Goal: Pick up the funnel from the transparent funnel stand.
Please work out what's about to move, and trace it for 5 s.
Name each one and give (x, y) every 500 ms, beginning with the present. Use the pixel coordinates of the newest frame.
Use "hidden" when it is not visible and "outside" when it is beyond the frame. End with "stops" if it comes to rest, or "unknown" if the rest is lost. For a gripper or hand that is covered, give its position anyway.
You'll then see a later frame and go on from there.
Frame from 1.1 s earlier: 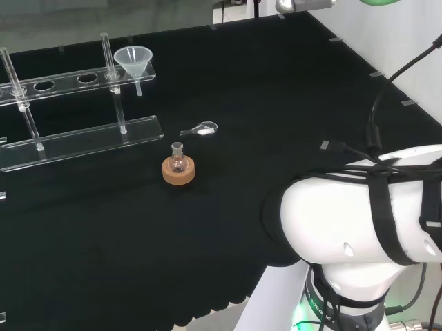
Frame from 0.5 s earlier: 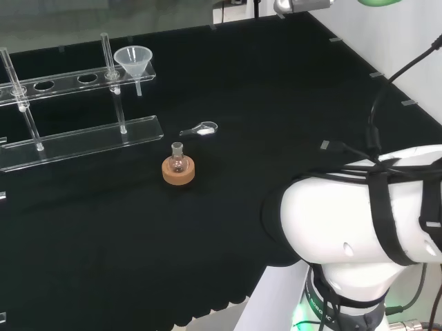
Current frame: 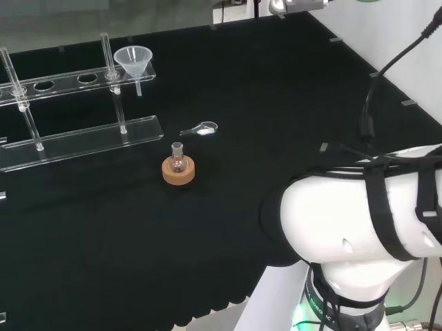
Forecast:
robot's hand: outside outside outside outside outside (141, 22) (135, 38) (130, 44) (125, 51) (126, 55) (129, 59)

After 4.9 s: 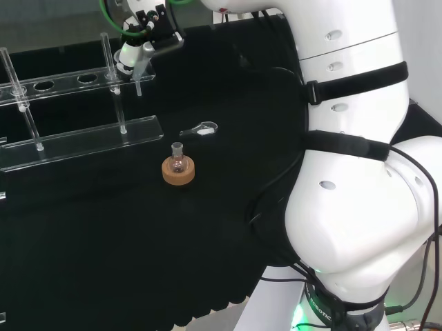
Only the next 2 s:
translucent plastic funnel: (134, 63) (134, 67) (132, 52) (133, 34) (137, 32)
robot's hand: (128, 58) (137, 62) (138, 50) (139, 32) unknown

